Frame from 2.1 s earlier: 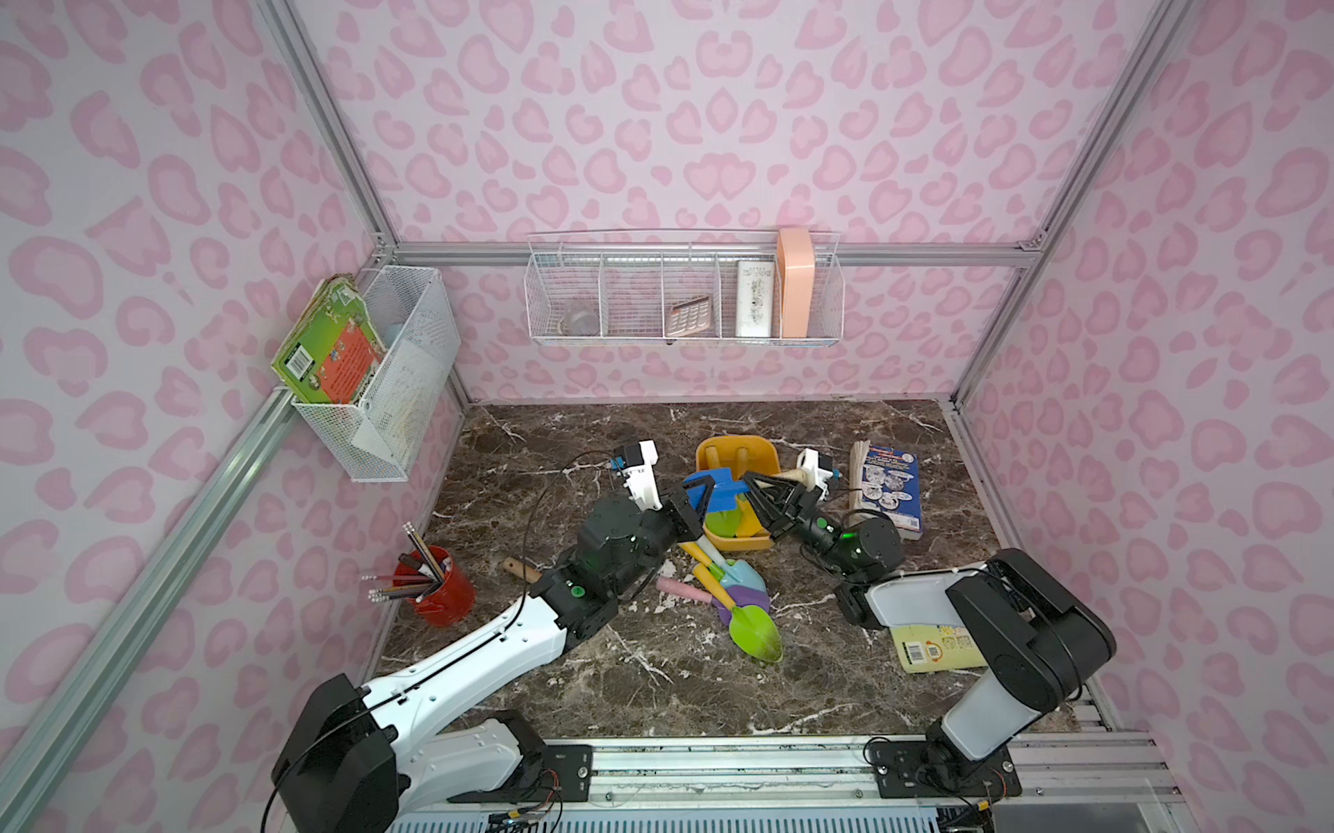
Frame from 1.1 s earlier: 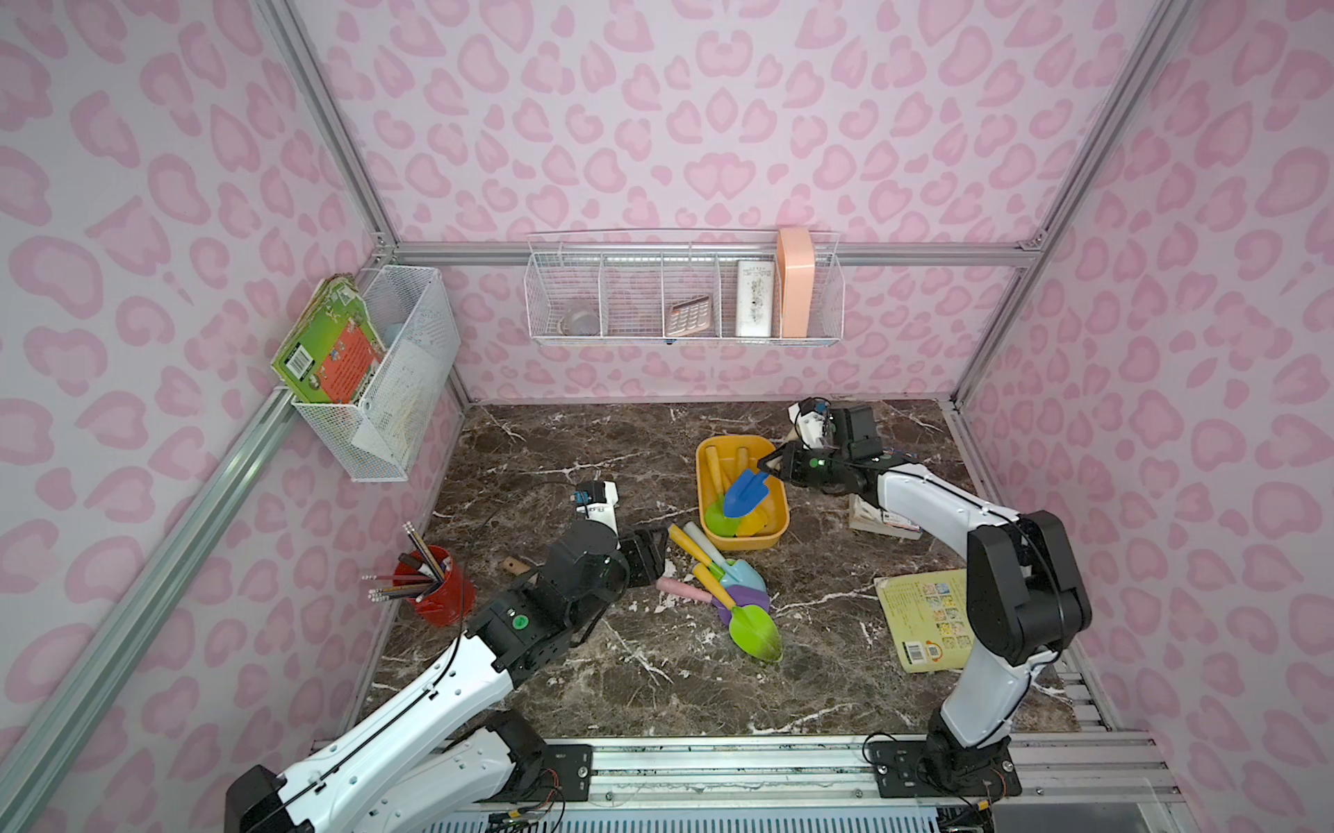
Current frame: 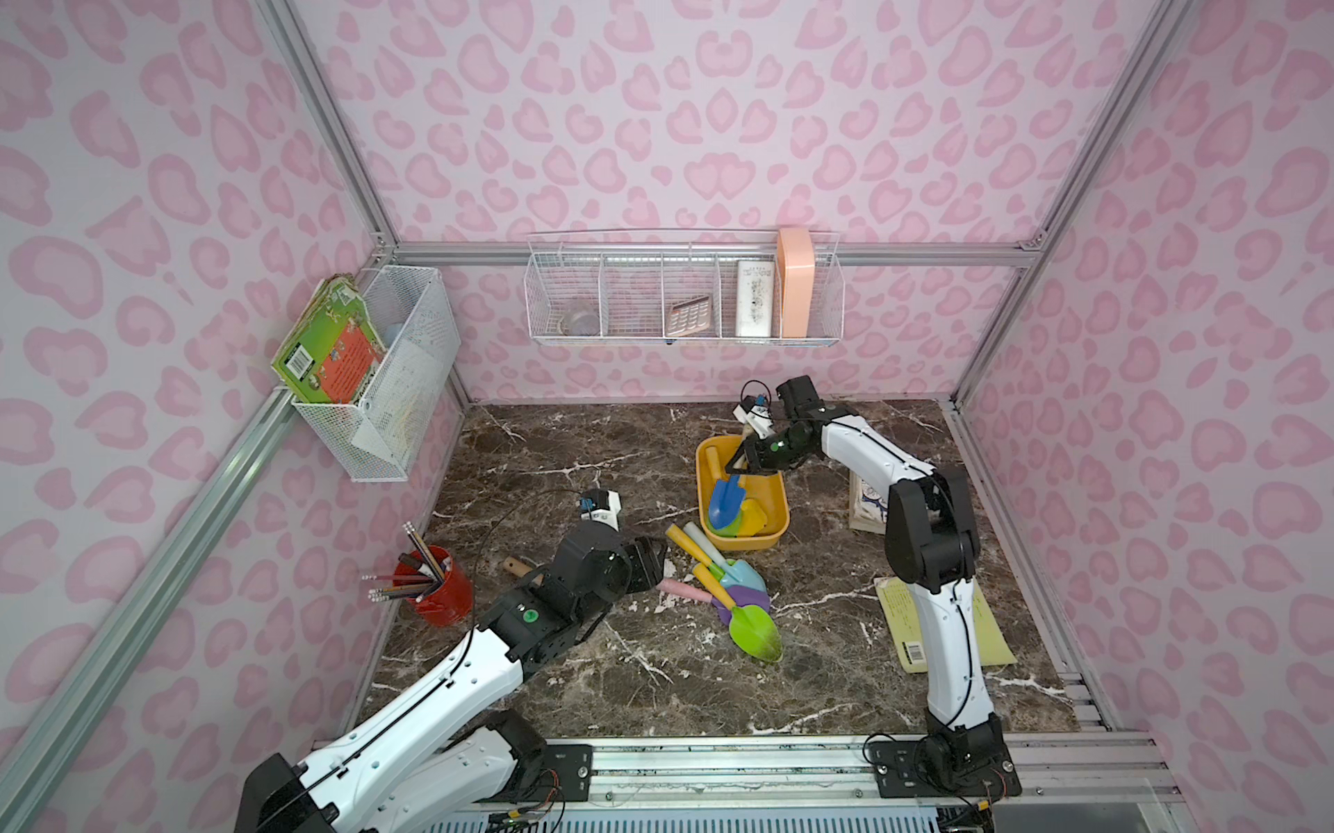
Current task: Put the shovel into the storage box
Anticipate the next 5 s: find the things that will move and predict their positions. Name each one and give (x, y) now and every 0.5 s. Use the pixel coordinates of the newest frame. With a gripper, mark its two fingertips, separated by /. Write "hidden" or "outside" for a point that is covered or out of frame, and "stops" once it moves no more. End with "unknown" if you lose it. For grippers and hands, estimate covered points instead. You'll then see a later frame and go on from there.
pale green shovel with wooden handle: (557, 589) (557, 589) (557, 589) (557, 589) (557, 589) (557, 589) (556, 589) (555, 589) (589, 563) (650, 516) (695, 492)
robot's left gripper: (639, 550)/(667, 543) (640, 550)/(667, 544) (635, 547)/(667, 540) (591, 574)/(625, 561) (525, 588)/(552, 566) (530, 591)/(551, 571) (530, 593)/(548, 576) (536, 587)/(545, 579) (576, 554)/(586, 548) (641, 500)/(652, 496) (697, 473)/(708, 470)
robot's right gripper: (727, 470)/(733, 470) (725, 461)/(740, 461) (742, 475)/(759, 474) (724, 534)/(741, 526) (720, 571)/(737, 563) (736, 566)/(754, 558) (739, 563)/(757, 556) (748, 558)/(765, 552) (760, 554)/(777, 549) (772, 553)/(790, 549) (784, 552)/(802, 549)

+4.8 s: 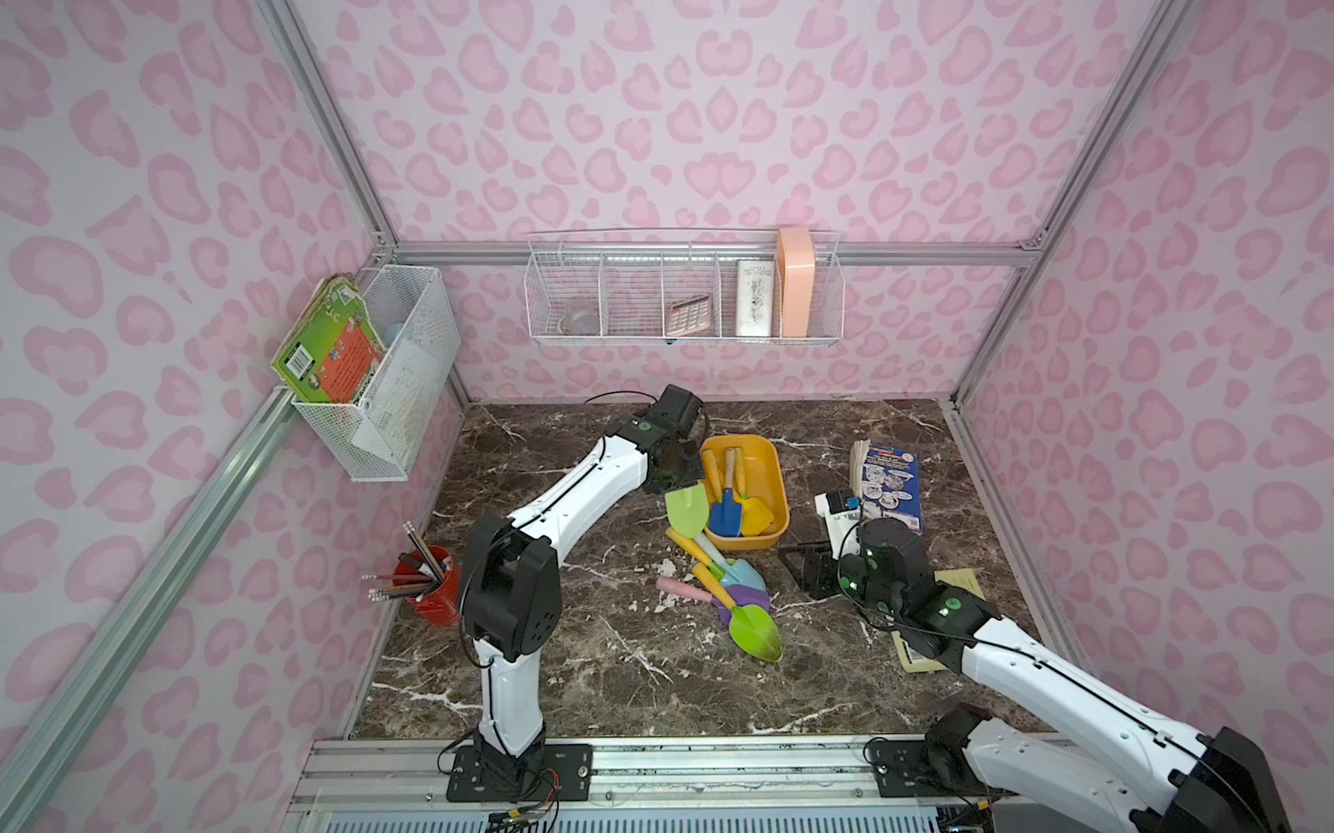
pale green shovel with wooden handle: (684, 496) (712, 487) (723, 488) (723, 495) stops
robot's left gripper: (678, 480)/(689, 477) (714, 470)/(725, 468) (724, 473)/(735, 472) (717, 479)/(728, 479) (723, 462)/(739, 461) (710, 485)/(732, 486) (662, 523)/(691, 524) (614, 572)/(644, 569) stops
robot's right gripper: (779, 553)/(796, 550) (795, 555)/(813, 553) (801, 557)/(819, 556) (800, 559)/(817, 558) (800, 557)/(817, 557) (796, 546)/(815, 544) (767, 542)/(786, 538) (713, 561)/(730, 552) (706, 591)/(721, 580) stops

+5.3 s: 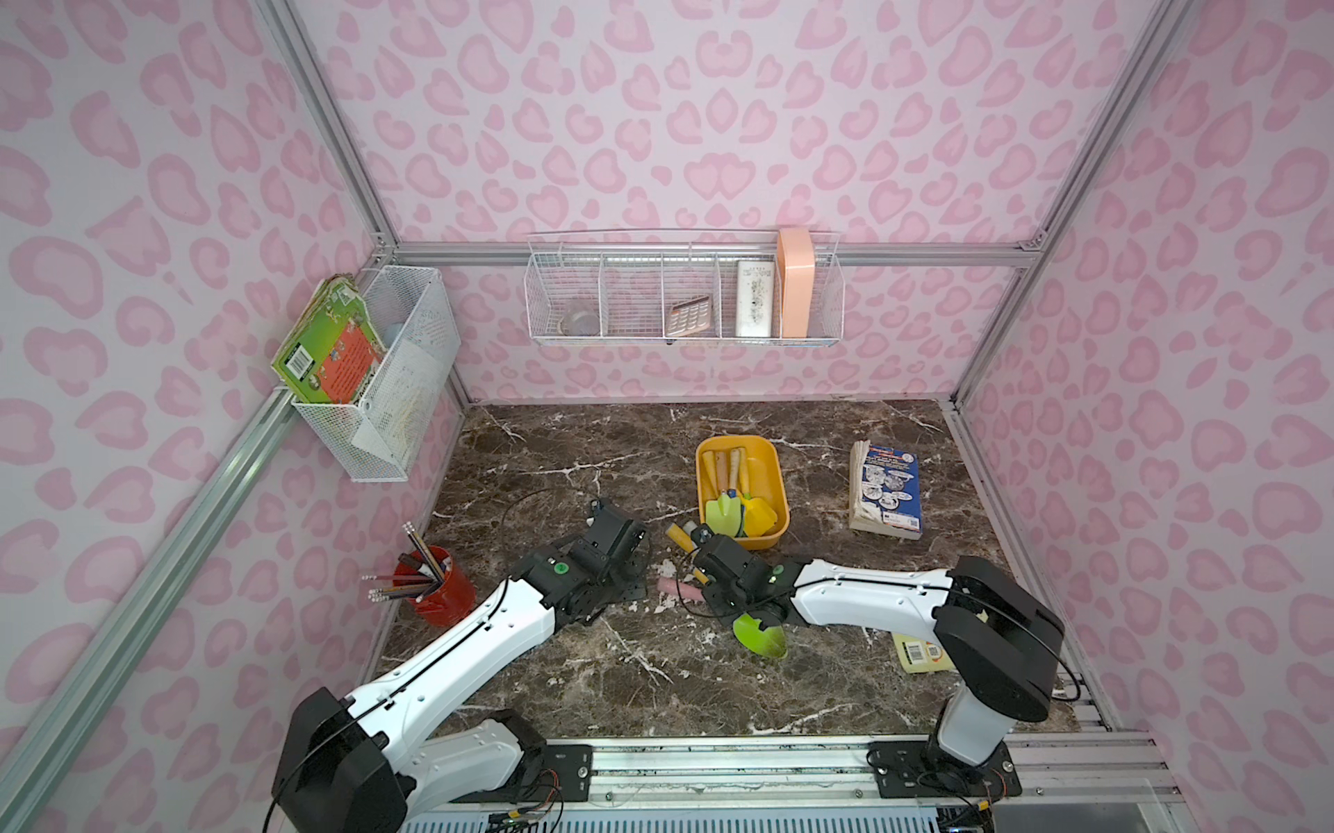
green shovel with yellow handle: (742, 616) (743, 618) (744, 619) (746, 611) (754, 592) (784, 545) (774, 501) (754, 476) stops
robot's left gripper: (613, 578)/(641, 574) (614, 581)/(642, 575) (615, 583)/(643, 577) (617, 581)/(644, 575) (620, 571)/(648, 565) (646, 560)/(673, 554) (648, 566)/(674, 560) stops
robot's right gripper: (715, 590)/(726, 582) (716, 597)/(733, 584) (721, 601)/(734, 591) (721, 596)/(728, 590) (727, 566)/(736, 562) (765, 510)/(773, 508) (757, 449)/(765, 448) (745, 452)/(752, 451) (744, 462)/(759, 462) (743, 447)/(762, 446) (747, 460)/(757, 460)

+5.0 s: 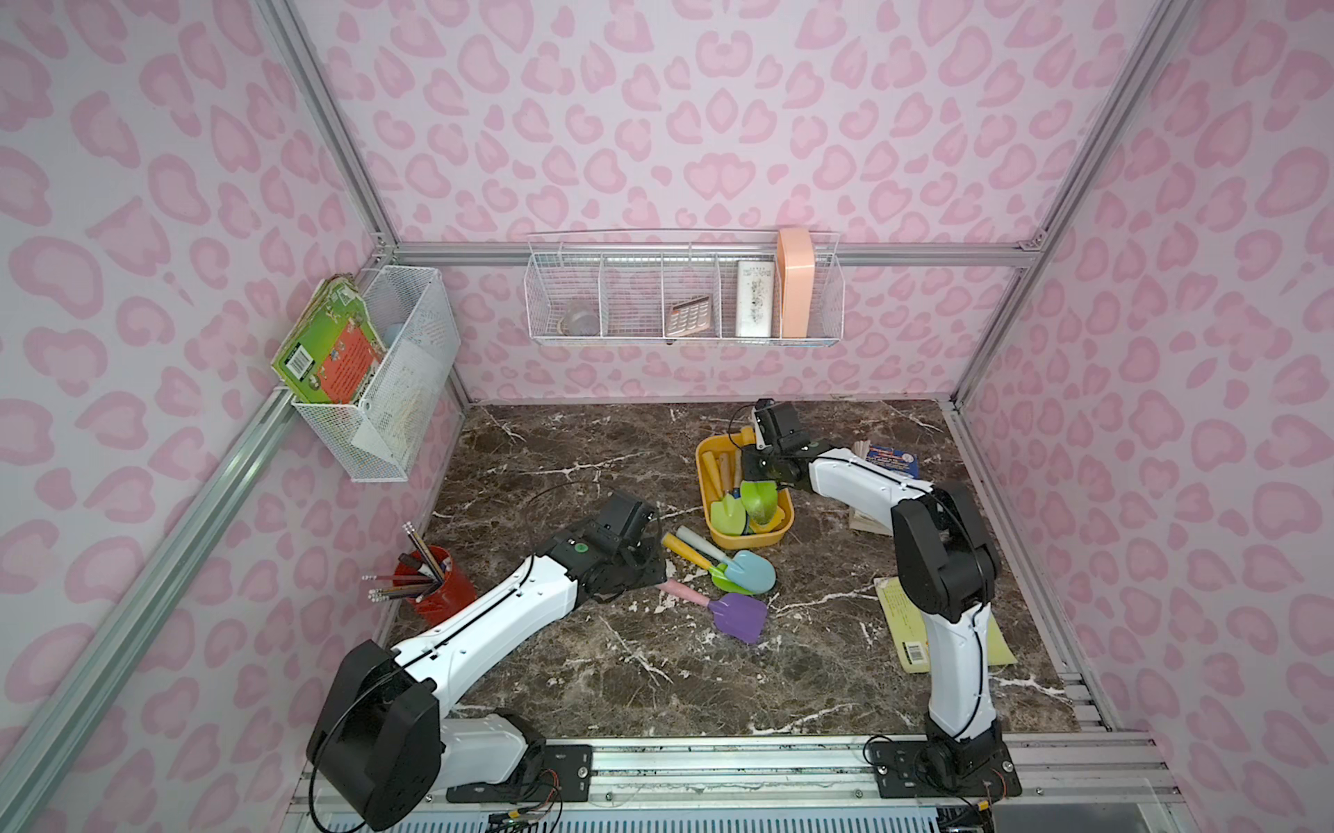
purple shovel with pink handle: (719, 610) (719, 610) (719, 610) (719, 610) (719, 610) (719, 610) (719, 610) (719, 610) (717, 614) (717, 595) (723, 532)
robot's left gripper: (640, 570)/(665, 564) (641, 569)/(666, 563) (639, 571)/(664, 565) (639, 567)/(665, 560) (629, 575)/(657, 568) (588, 607)/(621, 595) (584, 609)/(616, 596) (585, 607)/(616, 595) (584, 609)/(615, 596) (590, 602)/(621, 589) (613, 586)/(643, 575)
robot's right gripper: (747, 460)/(757, 460) (753, 450)/(759, 449) (746, 461)/(761, 460) (755, 457)/(773, 456) (748, 508)/(765, 504) (699, 572)/(716, 559) (686, 602)/(700, 588) (682, 609)/(695, 594) (686, 608)/(695, 597) (685, 593)/(691, 586) (705, 490)/(713, 487)

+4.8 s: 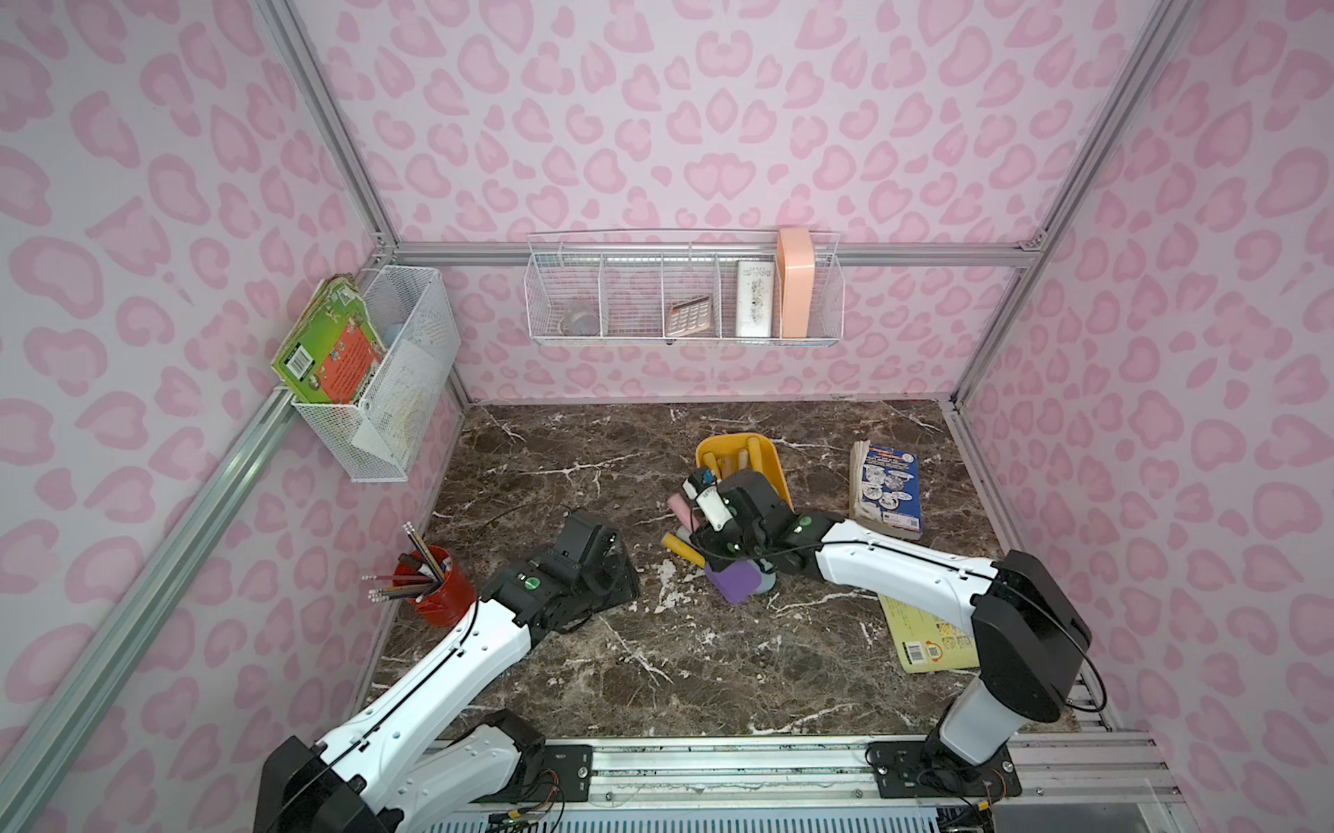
purple shovel with pink handle: (719, 558) (728, 494) (723, 486) (723, 494) stops
robot's left gripper: (606, 589)/(637, 577) (611, 590)/(641, 578) (610, 591)/(640, 579) (610, 592)/(640, 580) (614, 586)/(644, 575) (636, 577)/(667, 568) (643, 573)/(673, 564) (638, 567)/(666, 557) stops
robot's right gripper: (693, 539)/(700, 534) (715, 462)/(723, 461) (708, 467)/(716, 466) (709, 475)/(723, 474) (711, 463)/(729, 462) (721, 507)/(738, 502) (706, 558)/(725, 546) (695, 556)/(712, 545) (691, 561)/(705, 552) (690, 568)/(702, 559) (689, 567)/(696, 562)

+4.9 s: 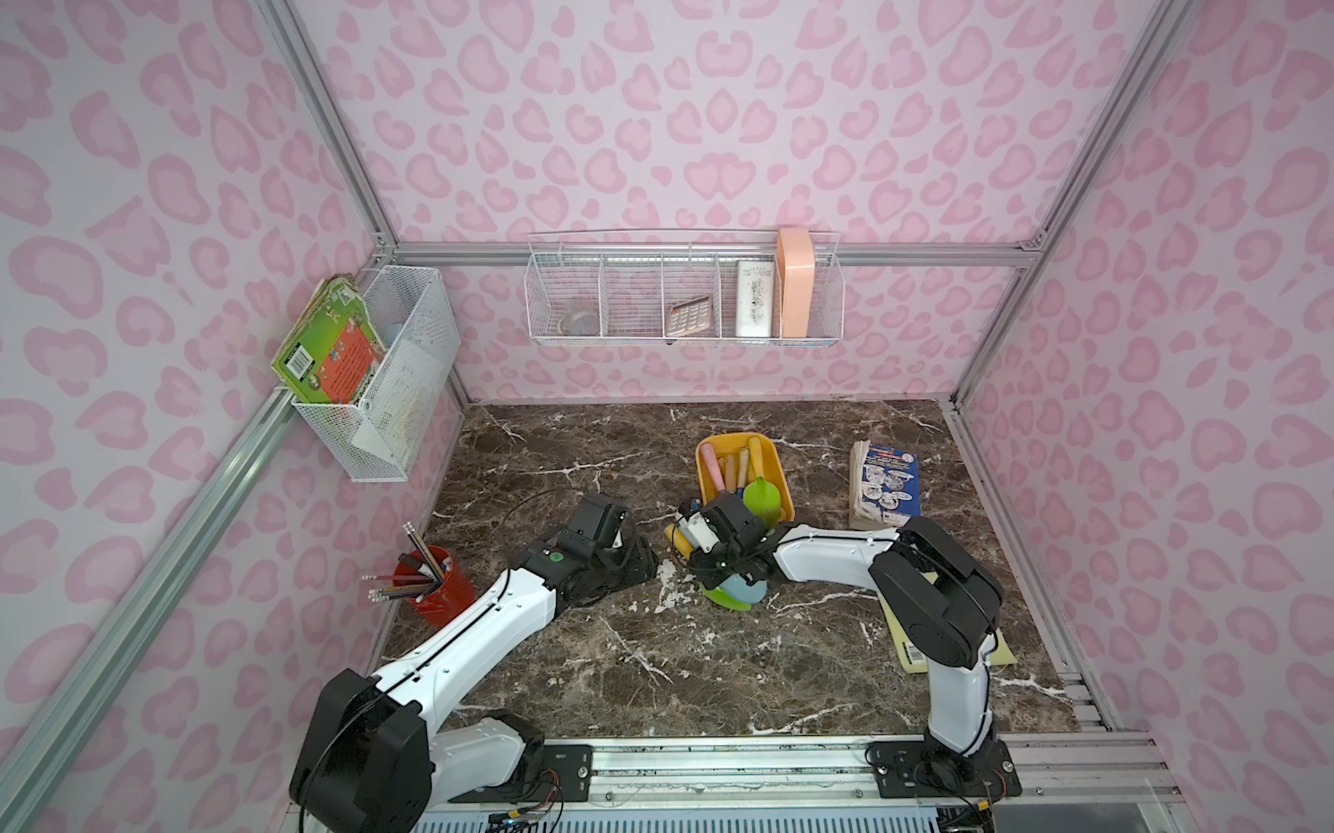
green shovel with yellow handle: (711, 573) (704, 575) (698, 583) (698, 560) (722, 507) (729, 482) (726, 489) stops
robot's right gripper: (689, 568)/(697, 562) (686, 565)/(692, 560) (677, 574)/(682, 570) (675, 557)/(680, 554) (705, 483)/(711, 481) (716, 462)/(723, 462) (713, 474)/(720, 474) (711, 477)/(728, 474) (722, 479)/(740, 476) (729, 515)/(746, 508) (705, 566)/(723, 553)

